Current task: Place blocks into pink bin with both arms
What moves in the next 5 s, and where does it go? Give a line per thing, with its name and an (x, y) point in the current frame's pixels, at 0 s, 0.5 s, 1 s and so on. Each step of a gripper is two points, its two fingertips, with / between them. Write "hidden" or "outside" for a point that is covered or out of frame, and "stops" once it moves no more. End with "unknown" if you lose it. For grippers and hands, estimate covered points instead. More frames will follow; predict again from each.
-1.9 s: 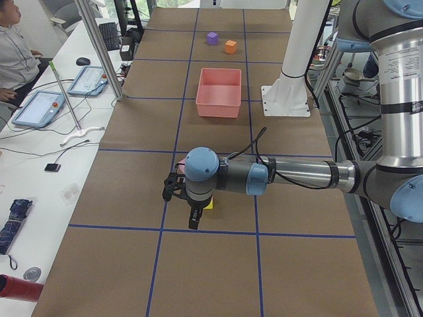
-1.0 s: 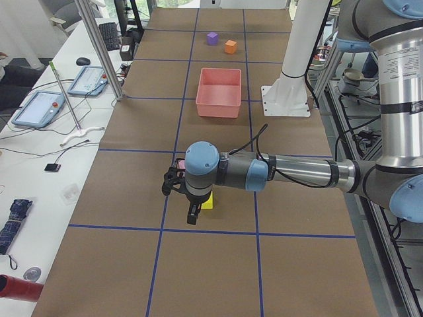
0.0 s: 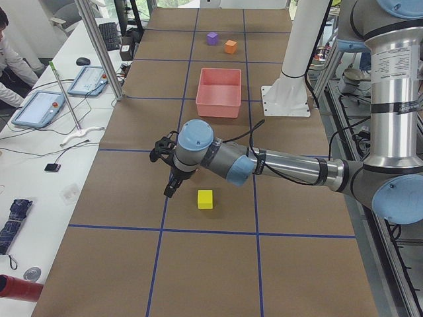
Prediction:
yellow block: (205, 199) (205, 199) (205, 199) (205, 199) (205, 199) (204, 193) (201, 170) (198, 147) (200, 115) (216, 92) (228, 79)
robot's left gripper: (170, 195)/(184, 176) (181, 188)/(190, 169) (192, 196)/(196, 178) (196, 202)/(200, 184) (201, 205)/(204, 188) (204, 208)/(208, 192) (204, 197)/(207, 187) (200, 163)/(204, 153) (199, 116)/(202, 107) (220, 86)/(221, 79) (229, 81)/(231, 74)
robot's right gripper: (208, 3)/outside (209, 4)/outside (209, 4)/outside (209, 4)/outside (209, 4)/outside (209, 4)/outside (209, 4)/outside (209, 4)/outside (207, 5)/outside (206, 9)/(205, 5) (205, 16)/(205, 12)

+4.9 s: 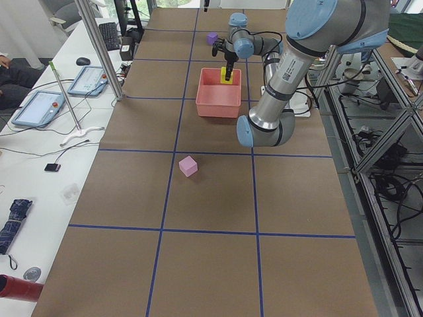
yellow block: (227, 75) (230, 88) (232, 97) stops
orange block: hidden hidden hidden hidden hidden hidden hidden hidden (224, 46) (218, 49) (214, 52)
robot's left gripper: (228, 81)/(229, 74) (226, 79)/(230, 68) (202, 93)/(210, 83) (197, 96)/(205, 86) (197, 96)/(205, 86) (197, 96)/(205, 86) (197, 96)/(205, 86) (194, 98)/(203, 88) (185, 111)/(196, 102) (177, 137)/(190, 126) (171, 159)/(185, 148)
robot's right gripper: (205, 14)/(205, 9) (207, 21)/(209, 17) (214, 28)/(217, 24) (220, 38)/(224, 33) (225, 44)/(229, 38) (227, 46)/(231, 41) (228, 48)/(232, 42) (227, 49)/(230, 45) (222, 48)/(224, 44) (214, 48)/(216, 45) (211, 54)/(213, 50)

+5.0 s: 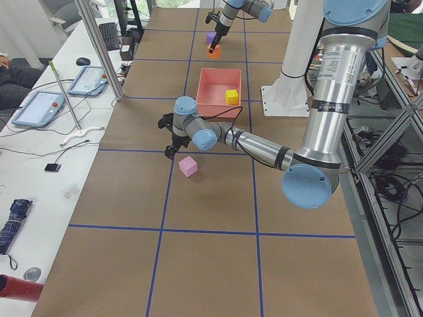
pink block: (188, 166) (188, 166) (188, 166) (189, 166) (189, 166) (190, 167) (191, 163) (194, 147) (204, 117) (213, 87) (216, 88)
orange block: (213, 52) (215, 85) (215, 89) stops
robot's left gripper: (171, 159)/(185, 148) (170, 164)/(184, 153) (171, 164)/(184, 153) (174, 165)/(187, 155) (181, 168)/(194, 157) (184, 172)/(197, 162) (187, 171)/(198, 161) (190, 156)/(197, 149) (194, 118)/(200, 110) (212, 93)/(216, 84) (217, 90)/(222, 79)
robot's right gripper: (210, 54)/(213, 50) (210, 67)/(214, 60) (211, 63)/(213, 55) (207, 55)/(209, 47) (205, 51)/(207, 43) (206, 50)/(207, 42) (201, 39)/(201, 32) (193, 25)/(191, 18) (193, 25)/(191, 18) (203, 26)/(199, 20) (207, 29)/(202, 23)

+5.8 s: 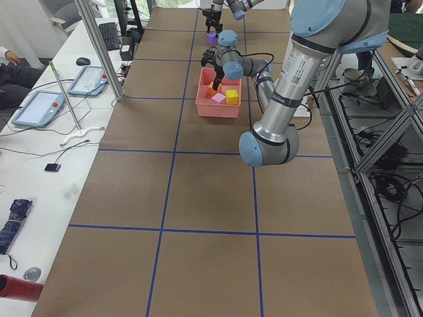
purple block: (212, 38) (212, 38) (212, 38) (209, 39) (207, 41) (212, 48) (217, 56) (222, 63) (225, 71) (227, 79) (229, 87)
robot's left gripper: (215, 91)/(221, 79) (215, 91)/(221, 79) (213, 91)/(220, 79) (196, 102)/(206, 91) (177, 127)/(190, 117) (159, 160)/(175, 148) (149, 194)/(165, 177) (150, 213)/(164, 194) (156, 219)/(169, 199) (163, 231)/(174, 209) (179, 245)/(187, 221)
robot's right gripper: (215, 39)/(208, 34) (218, 40)/(210, 35) (217, 41)/(211, 37) (213, 43)/(209, 39) (208, 42)/(206, 39) (206, 43)/(206, 40) (211, 52)/(213, 49) (224, 67)/(225, 62) (224, 66)/(226, 57) (210, 49)/(211, 41) (192, 26)/(191, 18)

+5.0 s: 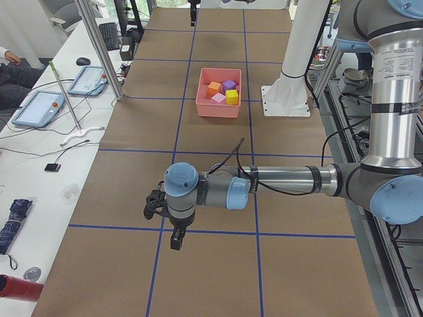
robot's left gripper: (179, 245)/(186, 221) (188, 241)/(193, 217) (182, 236)/(189, 212) (182, 236)/(189, 212) (182, 236)/(190, 212) (182, 236)/(190, 212) (183, 237)/(190, 213) (184, 238)/(191, 213) (185, 239)/(192, 215) (188, 241)/(194, 217) (188, 241)/(195, 217)
robot's right gripper: (192, 27)/(191, 19) (186, 11)/(184, 4) (193, 5)/outside (209, 2)/outside outside outside stops

